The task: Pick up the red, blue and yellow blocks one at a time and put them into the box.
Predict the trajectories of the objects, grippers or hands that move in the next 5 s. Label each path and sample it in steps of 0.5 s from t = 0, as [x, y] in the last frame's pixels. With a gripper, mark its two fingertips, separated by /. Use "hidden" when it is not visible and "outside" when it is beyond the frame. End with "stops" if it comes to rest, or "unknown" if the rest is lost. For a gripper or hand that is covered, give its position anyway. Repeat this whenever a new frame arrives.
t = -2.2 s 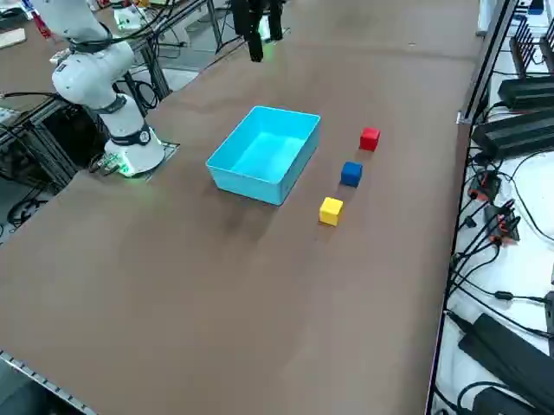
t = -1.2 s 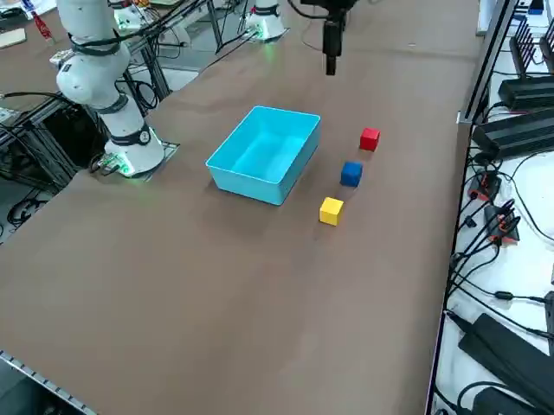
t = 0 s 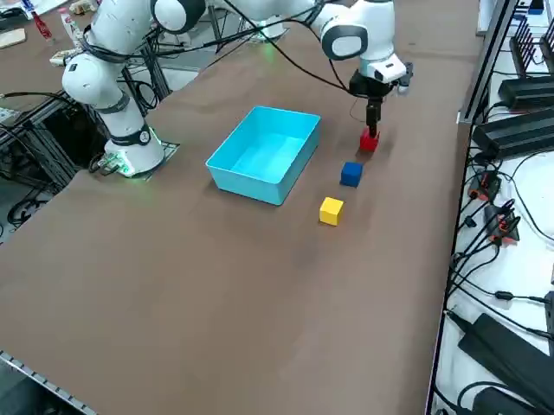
red block: [370, 139] [370, 139] [370, 139] [370, 136] [371, 125] [372, 114] [352, 106] [311, 102] [282, 112] [273, 120] [270, 126]
gripper: [373, 136]/[378, 120] [368, 143]/[374, 127] [368, 144]/[373, 128] [368, 145]/[373, 129] [368, 145]/[373, 133] [375, 131]/[380, 119] [350, 103]/[357, 91] [306, 109]/[315, 97] [275, 120]/[284, 108] [267, 128]/[275, 117] [265, 132]/[273, 120]

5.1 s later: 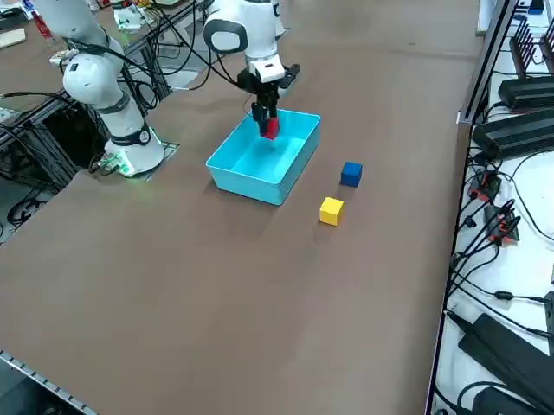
red block: [269, 128] [271, 136] [272, 143] stops
blue block: [351, 174] [351, 174] [351, 174] [351, 174] [351, 174] [351, 174] [351, 174] [342, 155] [329, 131] [309, 123] [281, 132]
gripper: [264, 132]/[274, 118] [268, 121]/[279, 105] [298, 118]/[308, 100] [324, 155]/[332, 136] [342, 168]/[349, 148] [351, 178]/[358, 159] [350, 182]/[357, 163] [352, 179]/[357, 165] [339, 145]/[346, 131] [298, 126]/[306, 113] [260, 141]/[269, 128]

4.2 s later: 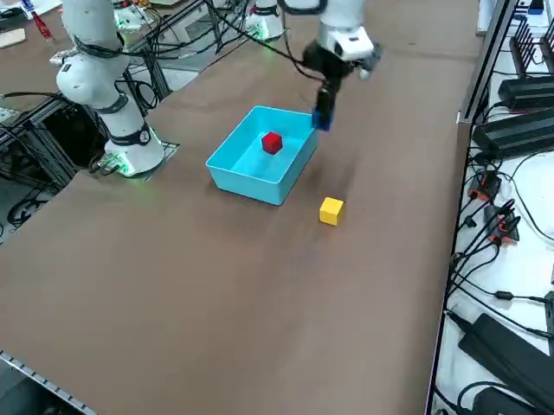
blue block: [323, 118] [295, 128] [267, 137] [254, 145] [258, 152] [261, 157] stops
gripper: [322, 126]/[329, 113] [276, 133]/[285, 120] [254, 146]/[262, 133] [251, 152]/[260, 140] [253, 157]/[260, 145] [256, 155]/[266, 139] [275, 144]/[286, 126] [306, 152]/[318, 132] [315, 188]/[326, 167] [324, 202]/[334, 180] [330, 210]/[339, 188]

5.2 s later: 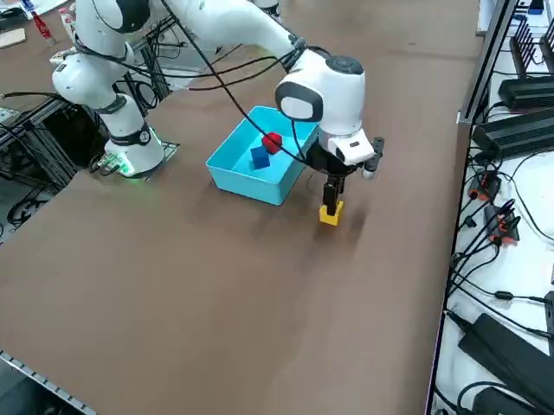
yellow block: [331, 211] [331, 211] [332, 197] [326, 180] [296, 158] [272, 143] [263, 146] [254, 150] [247, 153] [246, 158] [244, 161]
gripper: [331, 214]/[339, 192] [330, 220]/[338, 199] [333, 218]/[339, 202] [327, 179]/[338, 164] [291, 151]/[310, 140] [258, 150]/[277, 142] [246, 152]/[266, 146] [243, 157]/[259, 149] [245, 159]/[255, 148] [244, 165]/[252, 154] [241, 169]/[249, 157]

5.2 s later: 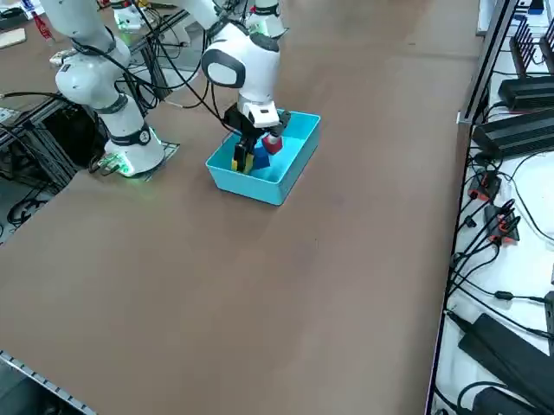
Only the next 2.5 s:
yellow block: [242, 163] [249, 168] stops
gripper: [240, 171]/[249, 158] [242, 170]/[254, 153] [252, 154]/[264, 136] [257, 116]/[270, 97] [257, 87]/[274, 65] [258, 71]/[276, 48]

